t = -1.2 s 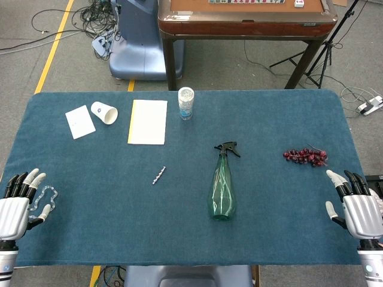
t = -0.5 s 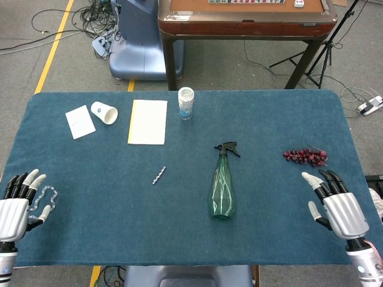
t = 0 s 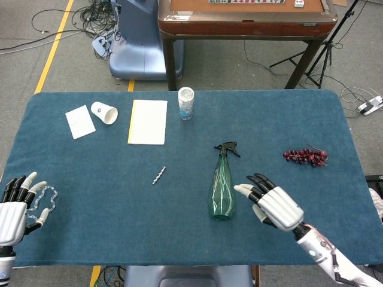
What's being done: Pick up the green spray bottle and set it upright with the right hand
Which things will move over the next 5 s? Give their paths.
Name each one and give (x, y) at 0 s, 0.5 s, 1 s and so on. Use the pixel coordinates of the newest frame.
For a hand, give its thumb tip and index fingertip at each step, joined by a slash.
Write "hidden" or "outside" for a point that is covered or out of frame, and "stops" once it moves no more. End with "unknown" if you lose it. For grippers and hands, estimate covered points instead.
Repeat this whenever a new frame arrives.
green spray bottle: (223, 185) (223, 185) (229, 184) (241, 181) (247, 179) (248, 178) (247, 179) (240, 182) (228, 185) stops
left robot hand: (47, 209)/(46, 183) (46, 211)/(45, 186) (48, 211)/(48, 188) (52, 210)/(53, 188) (55, 211)/(56, 189) (54, 212)/(55, 190) (54, 213)/(56, 191) (53, 213)/(55, 192) (51, 214)/(52, 192) (49, 215)/(50, 193) (50, 216)/(51, 196)
right robot hand: (254, 206)/(235, 188) (221, 212)/(201, 199) (220, 213)/(204, 205) (240, 205)/(227, 198) (254, 191)/(240, 176) (254, 175)/(238, 155) (249, 164)/(235, 151) (235, 170)/(221, 157) (218, 182)/(200, 167) (232, 197)/(207, 165) (245, 194)/(223, 160)

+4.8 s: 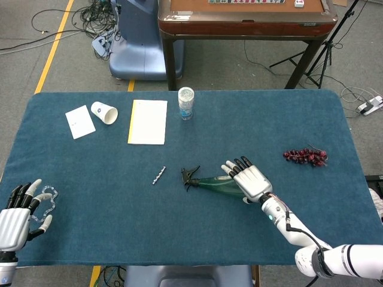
green spray bottle: (228, 185) (225, 181) (224, 181) (224, 180) (223, 179) (222, 178) (217, 175) (211, 173) (212, 171) (208, 173) (210, 177)
left robot hand: (50, 216)/(51, 196) (48, 217)/(49, 197) (47, 218)/(47, 198) (43, 219)/(44, 200) (40, 220)/(41, 202) (38, 221)/(38, 203) (37, 221)/(38, 203) (40, 221)/(41, 203) stops
right robot hand: (245, 200)/(222, 166) (246, 183)/(225, 149) (229, 193)/(201, 163) (217, 196)/(198, 178) (212, 197)/(199, 183) (209, 196)/(198, 185) (205, 191)/(194, 177) (203, 182)/(196, 165) (208, 174)/(204, 156) (206, 177)/(199, 160) (207, 185)/(199, 161)

